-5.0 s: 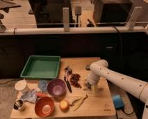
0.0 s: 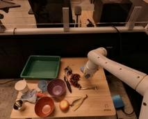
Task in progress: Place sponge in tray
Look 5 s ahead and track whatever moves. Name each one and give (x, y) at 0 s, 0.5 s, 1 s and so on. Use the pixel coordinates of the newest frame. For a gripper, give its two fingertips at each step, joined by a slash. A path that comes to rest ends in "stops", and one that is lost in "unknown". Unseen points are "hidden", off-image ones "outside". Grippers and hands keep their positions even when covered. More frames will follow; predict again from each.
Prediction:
light blue sponge: (86, 72) (82, 72) (79, 72) (76, 71) (73, 71) (70, 71) (67, 71) (63, 71) (60, 70) (57, 70) (54, 70)
robot's right gripper: (86, 76)/(85, 76) (83, 75)/(82, 75) (80, 74)/(79, 74) (75, 74)/(74, 74) (71, 74)/(70, 74) (68, 74)/(67, 74) (65, 74)/(64, 74) (63, 74)/(62, 74) (61, 74)/(60, 74) (59, 74)/(58, 74) (57, 74)/(56, 74)

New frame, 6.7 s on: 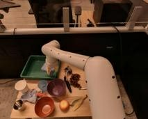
light blue sponge: (48, 68) (48, 70) (49, 71) (49, 72) stops
robot's right gripper: (58, 70)/(44, 75) (55, 68)/(41, 72) (55, 65)/(41, 69) stops

